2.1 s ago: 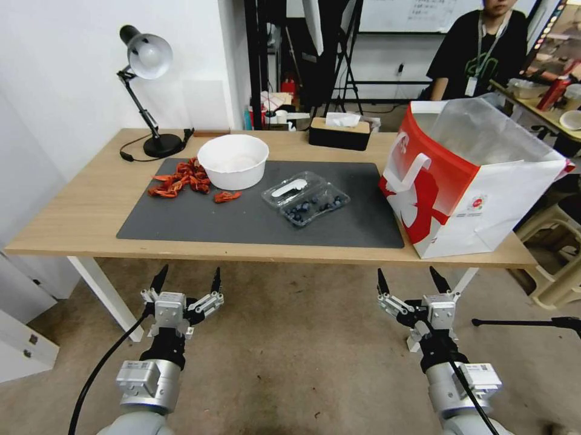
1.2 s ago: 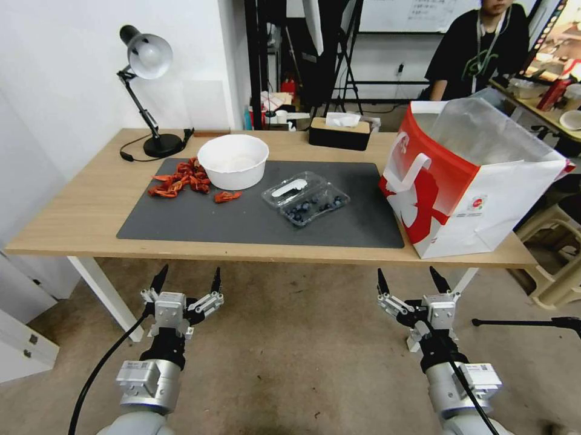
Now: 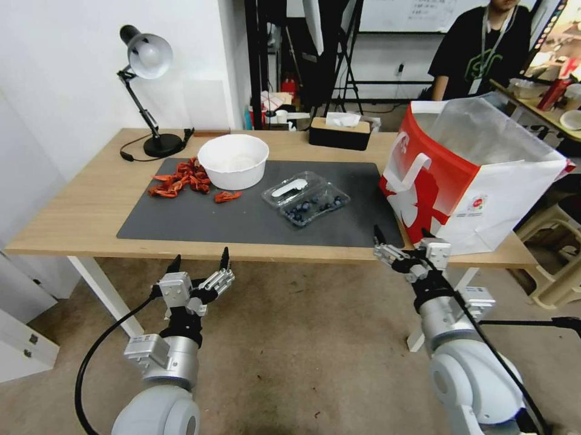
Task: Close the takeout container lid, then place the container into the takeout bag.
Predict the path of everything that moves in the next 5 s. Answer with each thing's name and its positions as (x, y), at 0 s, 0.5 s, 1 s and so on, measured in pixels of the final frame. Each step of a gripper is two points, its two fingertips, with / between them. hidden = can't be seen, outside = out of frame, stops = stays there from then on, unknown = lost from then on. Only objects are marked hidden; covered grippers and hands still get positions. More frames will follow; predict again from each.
robot's left gripper: (182, 257)/(227, 249) (178, 257)/(223, 249) (170, 258)/(216, 250) (167, 259)/(213, 250) (168, 259)/(214, 251) (168, 259)/(214, 250) (171, 259)/(216, 250) stops
robot's right gripper: (423, 229)/(377, 227) (375, 227)/(334, 226) (347, 216)/(309, 212) (339, 220)/(302, 215) (339, 220)/(303, 214) (341, 223)/(305, 217) (350, 227)/(314, 220) (367, 229)/(331, 221) (381, 226)/(345, 218) (383, 216)/(346, 206) (388, 203)/(342, 205)

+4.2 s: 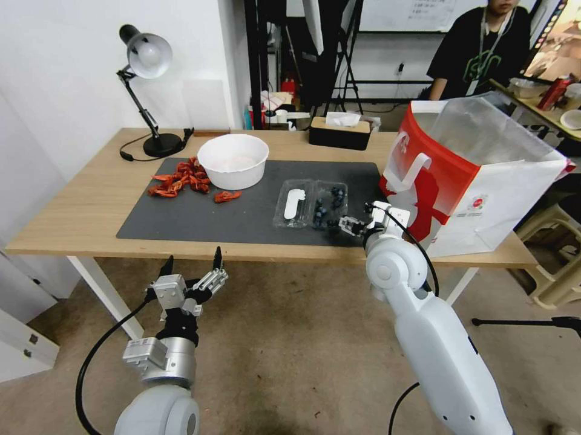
robot's left gripper: (175, 257)/(219, 249) (175, 257)/(219, 249) (173, 258)/(217, 249) (172, 258)/(216, 250) (197, 250)/(237, 243) (265, 249)/(288, 230) (309, 231)/(326, 203) (304, 232)/(320, 203) (294, 227)/(310, 199) (288, 211)/(308, 189) (297, 198)/(319, 179)
robot's right gripper: (383, 225)/(346, 216) (377, 203)/(340, 194) (398, 221)/(347, 225) (399, 259)/(347, 262) (401, 262)/(350, 263) (407, 265)/(357, 266) (420, 269)/(369, 267) (426, 264)/(374, 261) stops

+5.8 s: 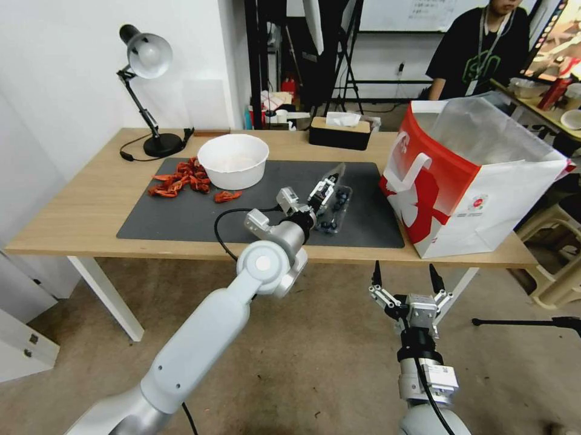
robot's left gripper: (323, 203)/(339, 176) (327, 212)/(339, 192) (329, 213)/(332, 209) (328, 216)/(328, 216) (327, 218)/(327, 218) (327, 217)/(327, 217) (328, 216)/(328, 216) (327, 215)/(327, 215) (315, 203)/(315, 203) (268, 190)/(286, 190) (216, 207)/(254, 213)
robot's right gripper: (429, 265)/(377, 262) (432, 260)/(380, 256) (429, 246)/(383, 237) (400, 234)/(366, 220) (378, 217)/(349, 200) (359, 213)/(332, 195) (349, 210)/(333, 199) (340, 208)/(338, 207) (337, 208)/(337, 208) stops

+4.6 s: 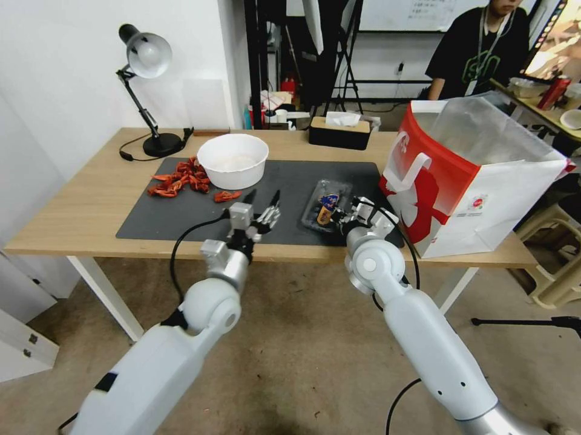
clear plastic blueberry container: (327, 206) (327, 206) (330, 195) (337, 167) (344, 139) (443, 98) (491, 109) hidden hidden hidden hidden
robot's left gripper: (263, 191)/(283, 192) (207, 215)/(246, 220) (181, 237)/(222, 239) (175, 249)/(216, 252) (175, 248)/(216, 250) (174, 245)/(215, 248) (176, 245)/(218, 248) (175, 248)/(217, 251) (175, 251)/(218, 253) stops
robot's right gripper: (336, 207)/(336, 207) (335, 206)/(335, 206) (337, 206)/(337, 206) (334, 197)/(334, 197) (354, 138)/(354, 138) (476, 74)/(476, 74) (500, 128)/(494, 123) (517, 86)/(500, 59) (444, 108)/(401, 107) (433, 184)/(379, 194) (422, 246)/(373, 248)

